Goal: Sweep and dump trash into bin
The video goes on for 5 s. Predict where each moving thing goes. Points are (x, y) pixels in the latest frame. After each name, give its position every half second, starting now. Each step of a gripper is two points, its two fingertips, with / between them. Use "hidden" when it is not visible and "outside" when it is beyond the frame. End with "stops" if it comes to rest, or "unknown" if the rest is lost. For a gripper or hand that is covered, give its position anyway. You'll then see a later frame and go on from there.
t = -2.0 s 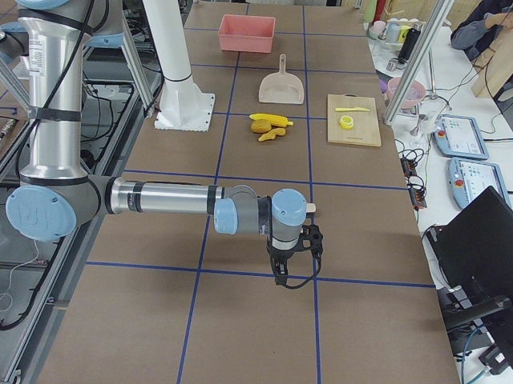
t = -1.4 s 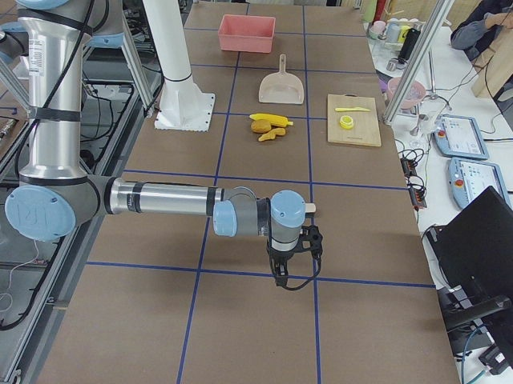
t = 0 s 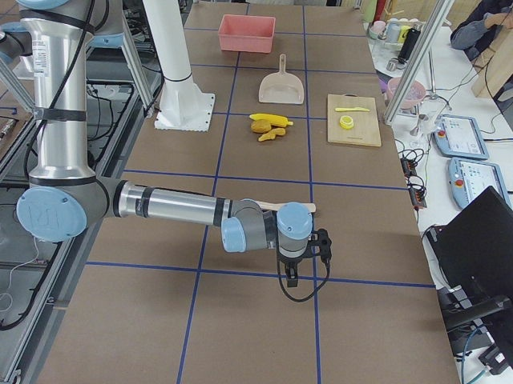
beige hand brush: (281, 209) (281, 209) (281, 209) (281, 209) (281, 209) (281, 209) (281, 211) (282, 208) (286, 201) (291, 194) (296, 188)
robot's left gripper: outside outside outside outside (300, 1)/(291, 8) (291, 27)/(278, 33) (294, 42)/(278, 45) (292, 58)/(276, 59) (287, 68)/(271, 68) (289, 71)/(274, 71) (287, 73)/(277, 73)
robot's right gripper: (287, 255)/(290, 282) (278, 218)/(279, 243) (265, 190)/(263, 211) (259, 190)/(257, 209) (252, 197)/(251, 214) (252, 203)/(251, 219) (253, 208)/(253, 214) (254, 206)/(253, 211) (261, 198)/(261, 204) (270, 191)/(271, 197) (265, 186)/(266, 192)

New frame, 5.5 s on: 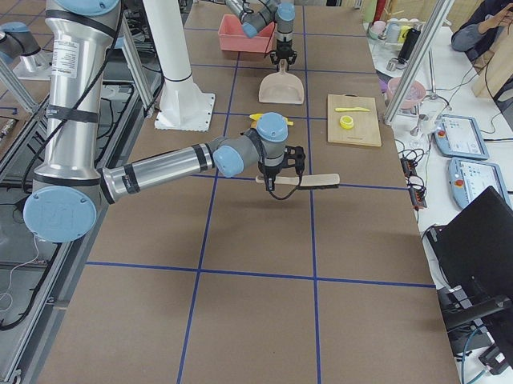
beige hand brush: (300, 182) (298, 164) (295, 146) (286, 138) (275, 131) (272, 134) (263, 136) (255, 138) (251, 136) (250, 132) (253, 128)
beige dustpan: (281, 85) (282, 84) (283, 83) (282, 85) (281, 87) (278, 91) (276, 95) (274, 98) stops
robot's left gripper: (287, 72)/(277, 72) (286, 72)/(277, 72) (284, 72)/(278, 72) (285, 67)/(279, 67) (284, 70)/(278, 70) (280, 77)/(274, 76) (277, 81)/(271, 81) stops
robot's right gripper: (269, 182)/(269, 188) (272, 161)/(272, 168) (264, 139)/(263, 146) (252, 129)/(251, 135) (242, 125)/(241, 131) (238, 127)/(237, 133) (232, 129)/(230, 135) (226, 128)/(224, 134) (221, 126)/(219, 132) (220, 123)/(219, 128) (224, 119)/(223, 125)

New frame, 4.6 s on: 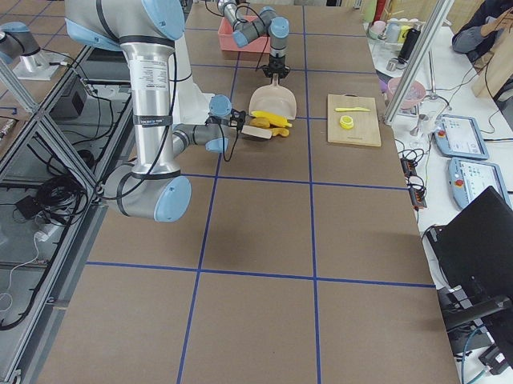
beige hand brush: (250, 131) (254, 126) (257, 118) (260, 110) (261, 105) (272, 110) (283, 117) (284, 122) (280, 127) (279, 127) (281, 122)
yellow toy corn cob: (271, 118) (274, 115) (279, 110) (282, 105) (283, 104) (283, 104) (284, 103) (284, 103) (285, 103) (287, 101) (289, 99)
brown toy potato: (260, 123) (260, 118) (262, 110) (265, 103) (265, 100) hidden hidden hidden hidden hidden hidden
toy ginger root: (277, 132) (281, 128) (284, 125) (286, 122) (286, 122) (286, 122) (286, 122) (286, 121) (285, 118) (285, 115) (286, 110)
robot's right gripper: (221, 122)/(220, 128) (226, 118)/(224, 123) (230, 110)/(229, 115) (233, 101)/(232, 106) (235, 96)/(234, 101) (243, 97)/(242, 102) (254, 105)/(253, 111) (253, 121)/(253, 127) (247, 128)/(247, 133) (249, 128)/(250, 134) (251, 124)/(251, 129)

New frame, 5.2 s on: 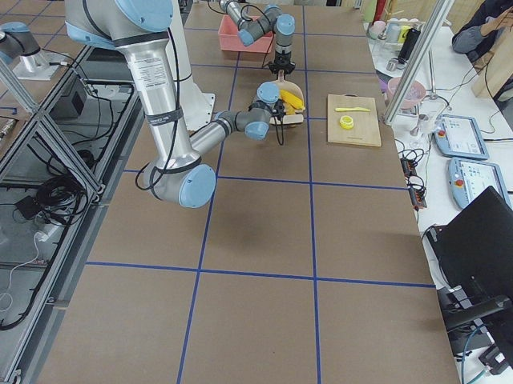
beige hand brush: (282, 121) (284, 120) (285, 120) (287, 119) (288, 117) (289, 115) (286, 107) (291, 107) (295, 106) (301, 111) (309, 135)
robot's right gripper: (251, 121)/(252, 127) (252, 119)/(253, 124) (255, 119)/(256, 125) (258, 125)/(258, 130) (258, 119)/(259, 124) (258, 113)/(258, 118) (256, 106)/(256, 111) (256, 102)/(256, 107) (259, 102)/(259, 107) (270, 102)/(270, 108) (288, 118)/(287, 124)

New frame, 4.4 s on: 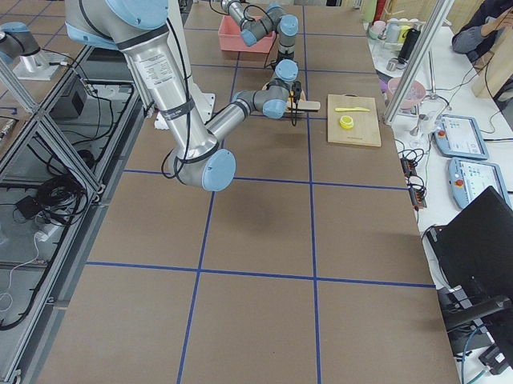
beige hand brush: (299, 106) (307, 129) (315, 152) (320, 163) (322, 164) (315, 177) (302, 198) (288, 217) (272, 228) (260, 239) (262, 249)
beige dustpan: (283, 93) (288, 92) (292, 92) (299, 76) (308, 48) (302, 32) (289, 25) (277, 18) (275, 12) (273, 7) (269, 2)
yellow toy corn cob: (291, 94) (297, 94) (303, 94) (310, 77) (320, 46) (314, 30) (299, 24) (286, 17) (283, 9) (280, 2) (277, 0)
brown toy potato: hidden hidden (281, 98) (285, 82) (293, 52) (288, 36) (275, 30) (263, 23) (262, 15) (260, 8) (259, 3)
toy ginger root: hidden hidden (299, 98) (304, 81) (312, 51) (306, 36) (292, 29) (279, 22) (278, 14) (276, 6) (272, 2)
robot's left gripper: (285, 79)/(279, 78) (286, 81)/(281, 81) (290, 85)/(284, 86) (293, 72)/(287, 73) (301, 39)/(295, 40) (291, 24)/(285, 26) (275, 17)/(269, 18) (266, 10)/(261, 12) (262, 4)/(257, 5) outside outside
robot's right gripper: (267, 101)/(266, 106) (284, 113)/(284, 119) (289, 141)/(289, 147) (282, 160)/(282, 166) (290, 165)/(290, 171) (296, 188)/(298, 194) (280, 203)/(281, 209) (251, 210)/(251, 216) (237, 220)/(236, 227) (226, 234)/(225, 241) (232, 244)/(231, 251)

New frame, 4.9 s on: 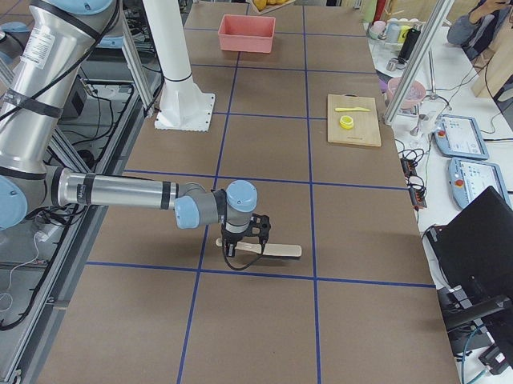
beige hand brush: (261, 250) (267, 248) (274, 245) stops
beige dustpan: (270, 2) (265, 2) (260, 1) (255, 1) (253, 1) stops
yellow toy corn cob: (277, 0) hidden hidden hidden hidden (261, 0) (260, 2) (256, 8) (248, 20) (241, 33) (238, 32)
brown toy potato: (260, 3) (254, 2) (247, 1) (242, 1) (239, 1) (237, 1) (237, 2) (236, 3) hidden hidden hidden
toy ginger root: (273, 2) (267, 1) (262, 0) (257, 0) (255, 1) (253, 2) (252, 4) (251, 6) hidden hidden hidden
robot's right gripper: (230, 245)/(229, 252) (241, 241)/(241, 248) (246, 241)/(245, 247) (248, 238)/(248, 245) (250, 229)/(249, 251) (261, 225)/(262, 246) (272, 237)/(275, 260) (289, 254)/(292, 279) (292, 252)/(292, 278) (298, 238)/(299, 265) (296, 242)/(296, 268)

